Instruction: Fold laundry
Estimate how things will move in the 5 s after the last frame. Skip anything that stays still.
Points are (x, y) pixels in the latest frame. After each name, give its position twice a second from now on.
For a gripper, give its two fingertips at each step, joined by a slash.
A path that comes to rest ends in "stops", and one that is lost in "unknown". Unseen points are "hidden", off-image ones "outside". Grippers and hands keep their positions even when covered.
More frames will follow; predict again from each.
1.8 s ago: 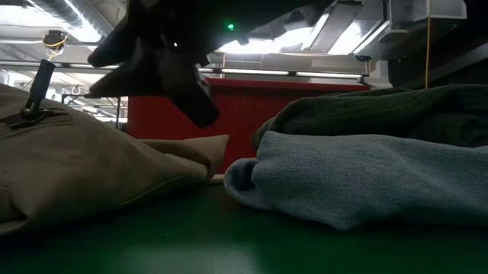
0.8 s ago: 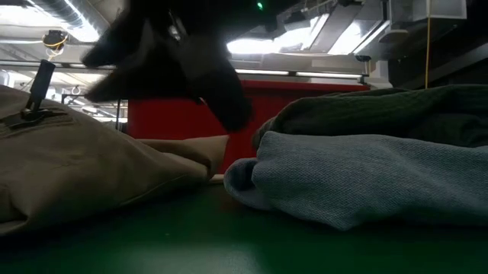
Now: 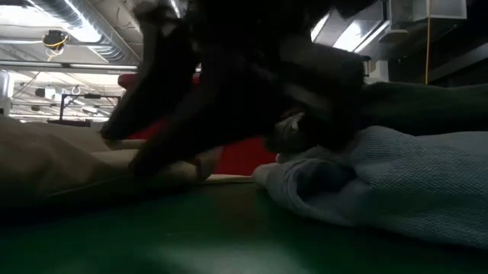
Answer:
tan zippered garment: (75, 164) (78, 164) (78, 164) (79, 169) (81, 174) (82, 177) stops
robot's left gripper: outside outside outside (14, 168)/(15, 164) outside (13, 32)/(12, 27) (51, 94)/(51, 94) (60, 141)/(60, 141) outside outside outside
robot's right gripper: (135, 162)/(112, 134) (154, 100)/(147, 81) (213, 152)/(203, 138) (214, 161)/(208, 151) (220, 169)/(217, 160) (202, 119)/(201, 118) (173, 80)/(169, 84) (171, 54)/(162, 63) stops

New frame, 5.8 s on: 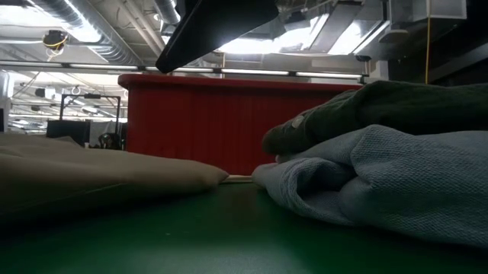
tan zippered garment: (82, 177) (81, 180) (80, 183) (79, 186) (79, 182) (79, 182) (79, 183) (76, 182) (76, 174) (83, 170) (104, 164)
robot's right gripper: (174, 56)/(164, 65) (175, 57)/(165, 66) (189, 68)/(176, 75) (197, 73)/(183, 80) (200, 72)/(183, 82) (218, 153)/(179, 137) (210, 202)/(179, 172) (191, 200)/(187, 196) (173, 159)/(172, 157) (191, 160)/(191, 160) (193, 112)/(193, 112)

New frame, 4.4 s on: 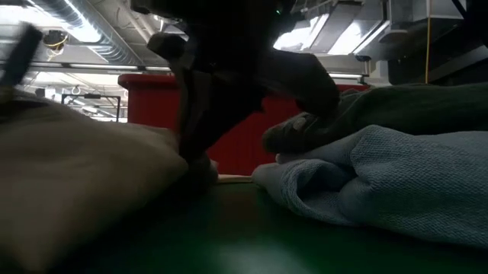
tan zippered garment: (79, 171) (100, 165) (124, 166) (139, 172) (141, 172) (142, 172) (143, 173) (145, 172) (113, 154) (108, 139) (107, 136)
robot's left gripper: outside outside outside outside outside outside outside (51, 74)/(44, 25) outside outside outside
robot's right gripper: (182, 157)/(181, 157) (194, 122)/(193, 121) (212, 114)/(212, 113) (226, 119)/(226, 119) (227, 123)/(226, 122) (229, 123)/(228, 123) (230, 123)/(229, 123) (230, 123)/(229, 123) (228, 123)/(228, 123) (204, 116)/(204, 116) (177, 103)/(176, 103)

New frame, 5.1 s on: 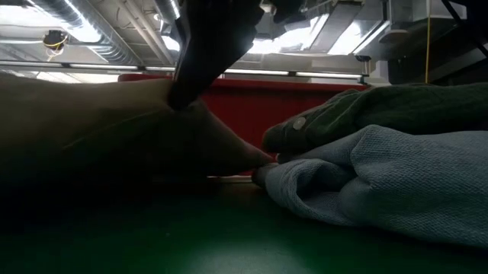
tan zippered garment: (107, 135) (103, 149) (99, 161) (95, 168) (95, 175) (97, 178) (96, 176) (96, 176) (96, 176) (101, 173) (127, 163)
robot's left gripper: outside outside (89, 23)/(91, 10) (117, 106)/(122, 69) (36, 206)/(18, 206) outside outside outside outside outside outside
robot's right gripper: (177, 103)/(176, 103) (232, 125)/(218, 120) (261, 156)/(240, 148) (250, 179)/(229, 167) (236, 181)/(218, 167) (223, 192)/(207, 178) (213, 194)/(196, 179) (214, 194)/(197, 179) (214, 193)/(199, 180) (205, 186)/(203, 184) (220, 129)/(220, 129)

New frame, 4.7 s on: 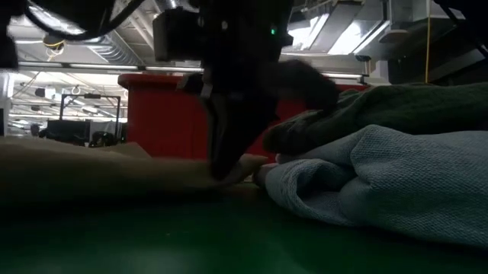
tan zippered garment: (105, 170) (147, 157) (188, 144) (233, 130) (292, 116) (338, 106) (363, 102) (374, 91) (369, 74) (377, 67) (380, 66)
robot's left gripper: outside (42, 91)/(42, 91) (174, 105)/(174, 105) (258, 98)/(258, 98) (296, 88)/(296, 88) (311, 50)/(311, 50) (316, 52)/(316, 52) (332, 14)/(332, 14) outside outside outside
robot's right gripper: (217, 175)/(216, 175) (223, 97)/(223, 97) (264, 88)/(264, 88) (320, 71)/(320, 71) (363, 57)/(363, 57) (373, 37)/(373, 37) (415, 51)/(415, 51) (434, 37)/(434, 37) (445, 29)/(445, 29) outside outside

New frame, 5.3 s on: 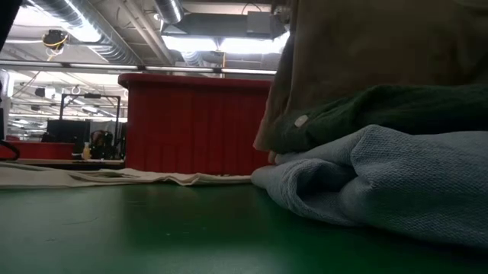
tan zippered garment: (381, 67) (389, 65) (396, 62) (412, 65) (410, 65) (405, 83) (400, 102) (389, 118) (382, 116) (386, 104) (388, 104)
dark green buttoned garment: (386, 117) (386, 117) (387, 116) (396, 116) (400, 113) (397, 123) (395, 133) (386, 143) (374, 146) stops
light blue garment: (384, 183) (384, 183) (386, 185) (393, 186) (400, 186) (398, 187) (397, 187) (387, 185) (374, 182) stops
robot's left gripper: outside outside outside (417, 25)/(425, 17) outside outside (457, 94)/(469, 90) (369, 157)/(374, 158) (358, 111)/(362, 110) (345, 75)/(349, 74) (304, 147)/(307, 148)
robot's right gripper: outside outside outside outside outside outside outside outside outside (480, 83)/(461, 79) outside/(485, 141)

